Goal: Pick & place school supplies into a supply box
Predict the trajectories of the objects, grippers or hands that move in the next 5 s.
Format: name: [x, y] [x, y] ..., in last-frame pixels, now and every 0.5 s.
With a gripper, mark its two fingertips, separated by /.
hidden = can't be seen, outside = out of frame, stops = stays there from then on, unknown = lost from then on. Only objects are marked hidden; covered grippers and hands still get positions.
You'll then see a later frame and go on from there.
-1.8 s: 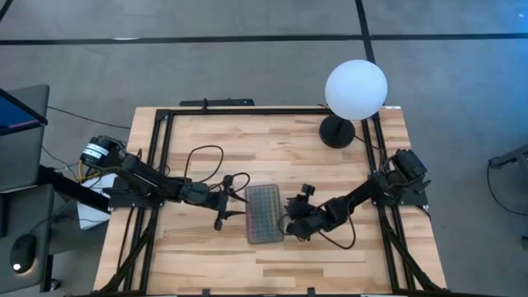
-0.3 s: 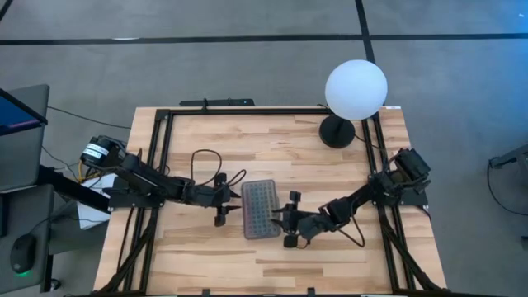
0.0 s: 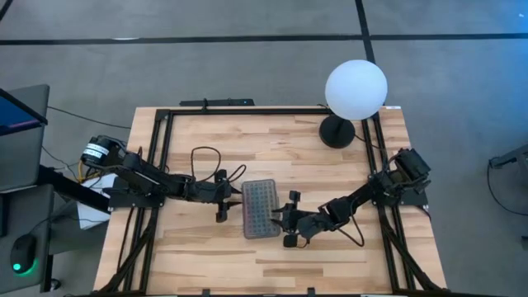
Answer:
robot's left gripper: [243, 193]/[243, 202] [244, 188]/[245, 197] [244, 188]/[245, 197] [244, 188]/[245, 196] [249, 181]/[249, 191] [222, 151]/[225, 162] [199, 146]/[202, 156] [202, 148]/[204, 158] [200, 152]/[202, 162] [202, 157]/[204, 166] [202, 157]/[204, 166]
robot's right gripper: [271, 219]/[272, 213] [271, 219]/[272, 212] [272, 220]/[273, 213] [271, 221]/[272, 214] [271, 216]/[271, 209] [282, 173]/[283, 165] [282, 141]/[283, 134] [296, 139]/[297, 132] [314, 153]/[314, 146] [312, 156]/[314, 149] [323, 162]/[325, 155]

